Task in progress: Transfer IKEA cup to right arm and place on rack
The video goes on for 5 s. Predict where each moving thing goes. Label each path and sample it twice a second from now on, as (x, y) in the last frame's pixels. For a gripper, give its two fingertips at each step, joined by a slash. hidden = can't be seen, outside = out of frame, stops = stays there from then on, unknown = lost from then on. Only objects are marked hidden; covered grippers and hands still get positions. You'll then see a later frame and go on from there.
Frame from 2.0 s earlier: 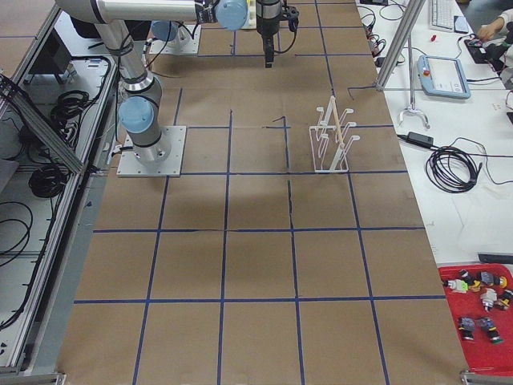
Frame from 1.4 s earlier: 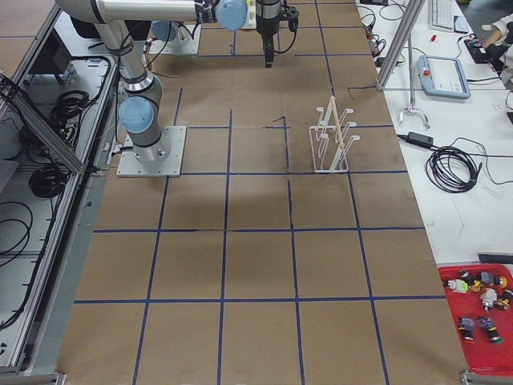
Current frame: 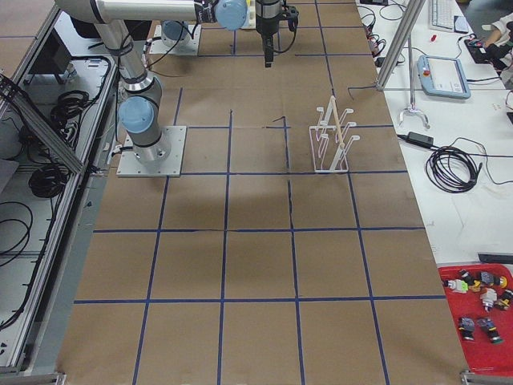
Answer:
robot's left gripper: outside outside (273, 2)/(274, 11) (272, 9)/(272, 18) (269, 12)/(270, 21) (270, 14)/(271, 20) (272, 16)/(272, 16) (277, 1)/(277, 1) outside outside outside
robot's right gripper: (266, 50)/(268, 67) (266, 50)/(268, 67) (267, 49)/(269, 66) (289, 40)/(285, 59) (308, 21)/(297, 45) (304, 12)/(293, 35) (297, 14)/(286, 36) (290, 21)/(279, 42) (290, 29)/(278, 49) (294, 28)/(285, 50) (296, 29)/(289, 51)

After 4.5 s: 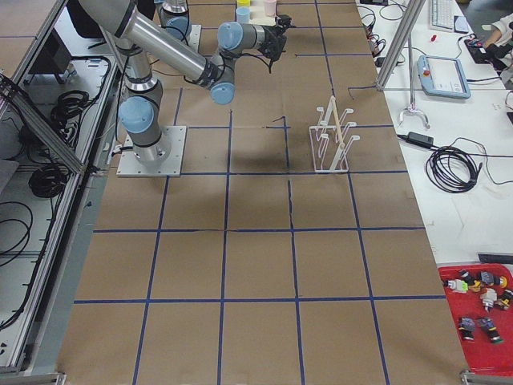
white cup: hidden hidden hidden (314, 6) (310, 15) (308, 18) (306, 20) stops
robot's left gripper: outside outside outside (307, 5)/(307, 5) (302, 13)/(302, 13) (297, 21)/(297, 21) stops
robot's right gripper: (295, 28)/(285, 50) (296, 30)/(288, 51) (290, 33)/(282, 54) (290, 34)/(282, 55) (290, 38)/(281, 58) (290, 39)/(281, 59) (294, 36)/(282, 55) (298, 30)/(287, 49) (300, 24)/(290, 43) (305, 23)/(294, 43) (310, 23)/(299, 42)

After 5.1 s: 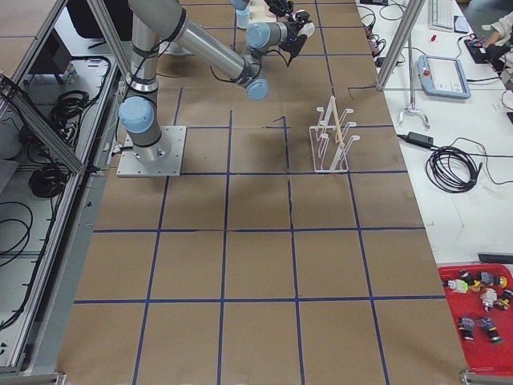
white cup: (305, 22) (305, 22) (305, 22) (305, 22) (305, 22) (305, 22) (305, 22) (306, 23) (315, 29) (328, 37) (342, 54)
robot's left gripper: (295, 23)/(295, 23) (295, 23)/(295, 23) (295, 23)/(295, 23) (295, 23)/(295, 23) (295, 22)/(295, 22) (298, 22)/(297, 22) (301, 22)/(295, 23) (303, 14)/(290, 17) (299, 4)/(288, 7) outside/(301, 0) outside/(312, 1)
robot's right gripper: (310, 23)/(300, 42) (310, 22)/(300, 41) (312, 18)/(301, 38) (312, 19)/(302, 37) (312, 21)/(304, 35) (312, 21)/(304, 35) (312, 20)/(304, 34) (312, 20)/(304, 34) (321, 22)/(313, 37) (334, 29)/(330, 47) (346, 47)/(347, 64)

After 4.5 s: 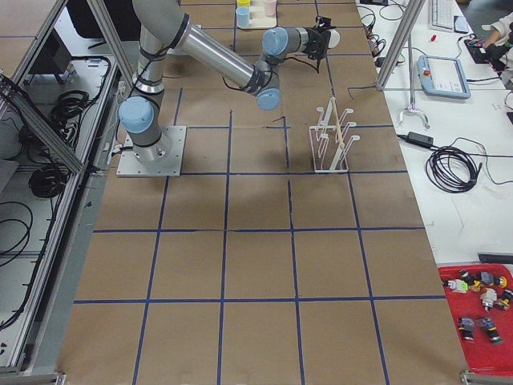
white cup: (329, 38) (343, 55) (357, 73) (363, 88) (360, 97) (355, 105) (350, 113) (345, 119) stops
robot's left gripper: outside outside/(312, 1) outside outside outside outside outside (247, 1)/(247, 9) (246, 9)/(246, 18) (243, 12)/(244, 21) (243, 18)/(243, 19)
robot's right gripper: (335, 30)/(330, 48) (346, 48)/(348, 65) (361, 67)/(365, 82) (367, 83)/(374, 95) (362, 90)/(369, 102) (355, 99)/(362, 110) (353, 96)/(361, 111) (355, 86)/(364, 102) (357, 58)/(365, 76) (345, 32)/(346, 55) (337, 25)/(330, 50)

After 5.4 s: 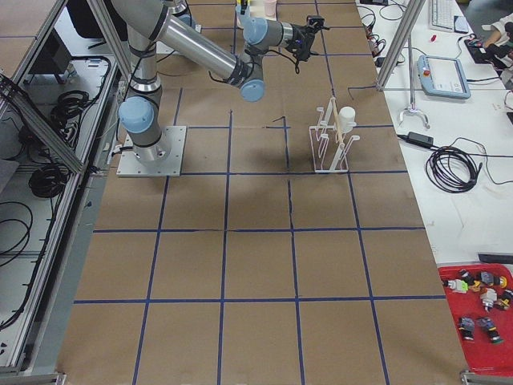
light blue cup: (243, 15) hidden hidden hidden hidden hidden hidden hidden (313, 20) stops
robot's left gripper: (244, 15)/(244, 15) outside outside outside outside outside outside (304, 7)/(304, 7) (301, 20)/(301, 20) stops
robot's right gripper: (328, 31)/(318, 53) (322, 29)/(311, 50) (320, 29)/(309, 50) (320, 29)/(309, 50) (320, 29)/(308, 50) (320, 30)/(309, 51) (321, 29)/(309, 50) (321, 30)/(309, 51) (320, 30)/(309, 51) (316, 25)/(305, 46) (312, 24)/(302, 45)

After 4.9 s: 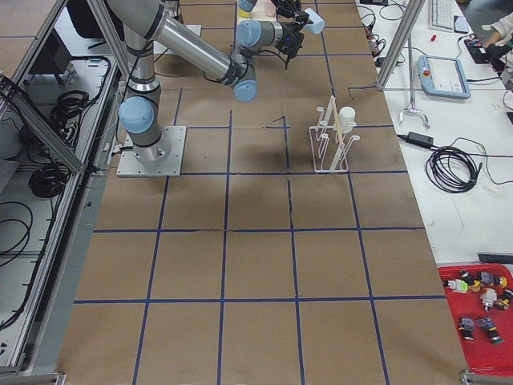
light blue cup: (313, 21) (313, 21) (313, 21) (313, 21) (313, 21) (313, 21) (313, 21) (313, 21) (316, 23) (319, 25) (323, 28)
robot's left gripper: (303, 23)/(303, 23) (303, 23)/(303, 23) (303, 23)/(303, 23) (303, 23)/(303, 23) (303, 23)/(303, 23) (303, 22)/(303, 22) (303, 22)/(303, 22) (303, 22)/(303, 22) (307, 20)/(299, 22) (308, 10)/(295, 14) outside
robot's right gripper: (312, 24)/(302, 45) (313, 21)/(303, 42) (317, 19)/(308, 39) (320, 15)/(311, 36) (321, 14)/(312, 35) (322, 14)/(313, 34) (322, 15)/(314, 33) (321, 17)/(315, 32) (321, 17)/(315, 32) (321, 17)/(315, 32) (327, 21)/(322, 37)

